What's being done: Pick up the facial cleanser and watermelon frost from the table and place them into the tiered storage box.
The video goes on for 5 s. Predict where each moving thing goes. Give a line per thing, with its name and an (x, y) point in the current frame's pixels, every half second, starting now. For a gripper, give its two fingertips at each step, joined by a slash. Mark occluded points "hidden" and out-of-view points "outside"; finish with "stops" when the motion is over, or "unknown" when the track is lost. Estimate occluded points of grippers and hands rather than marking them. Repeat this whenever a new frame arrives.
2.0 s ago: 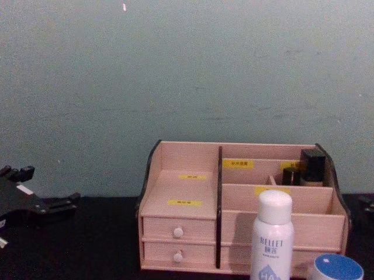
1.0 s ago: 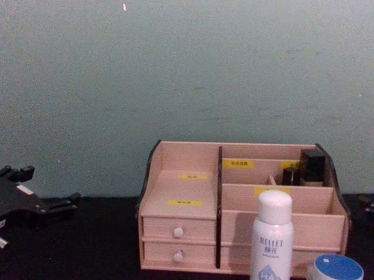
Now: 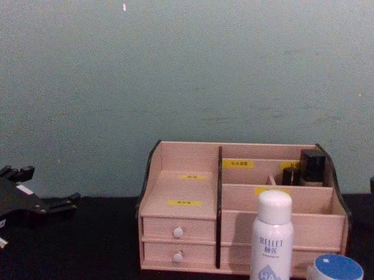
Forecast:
white spray bottle: (272, 249) (272, 249) (272, 249) (272, 249) (272, 249) (272, 249) (272, 249) (273, 249) (273, 246) (274, 231) (277, 170)
robot's right gripper: outside (352, 222)/outside (316, 248)/(345, 210) (286, 255)/(314, 222) (264, 254)/(294, 224) (251, 257)/(282, 229) (250, 259)/(281, 231) (252, 256)/(279, 231) (256, 251)/(275, 235) (257, 241)/(275, 224) (263, 162)/(281, 150)

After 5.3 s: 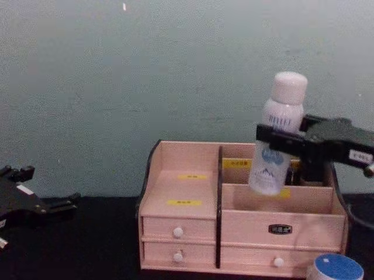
white spray bottle: (278, 134) (270, 124) (261, 129) (258, 139) (257, 149) (257, 156) (257, 158) (255, 165) stops
robot's right gripper: (262, 130)/(282, 119) (253, 121)/(274, 111) (246, 127)/(266, 118) (242, 136)/(262, 127) (244, 150)/(264, 141) (244, 156)/(263, 146) (243, 156)/(265, 146) (238, 159)/(271, 143) (251, 131)/(286, 115) (291, 144)/(325, 122) (326, 198)/(355, 169)

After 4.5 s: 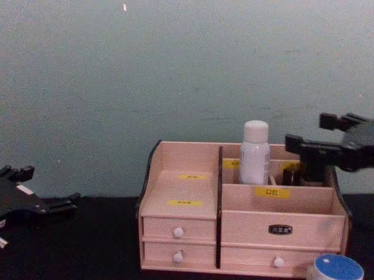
robot's right gripper: (291, 144)/(325, 122) (326, 198)/(355, 169) (333, 255)/(359, 223) (332, 275)/(360, 244) outside/(359, 254) outside/(357, 260) outside/(353, 260) outside/(349, 259) outside/(348, 259) outside/(348, 259) outside/(344, 262)

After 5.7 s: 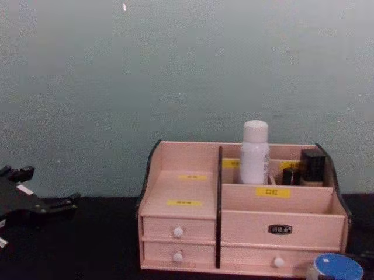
clear jar with blue lid: (334, 279) (324, 274) (297, 250) (261, 212) (226, 184) (199, 172) (187, 165) (185, 169) (183, 174) (183, 176) (183, 178)
robot's right gripper: outside/(344, 263) (318, 277)/(335, 254) (291, 249)/(306, 225) (251, 207)/(267, 185) (214, 180)/(232, 160) (187, 167)/(206, 149) (173, 159)/(194, 144) (173, 161)/(193, 148) (171, 170)/(192, 157) (172, 170)/(193, 158) (169, 172)/(195, 156)

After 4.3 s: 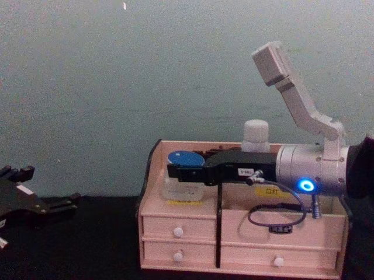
robot's right gripper: (172, 170)/(193, 158) (172, 170)/(193, 158) (168, 173)/(197, 155) (175, 151)/(205, 133) (232, 188)/(256, 160) (349, 174)/outside outside outside stops

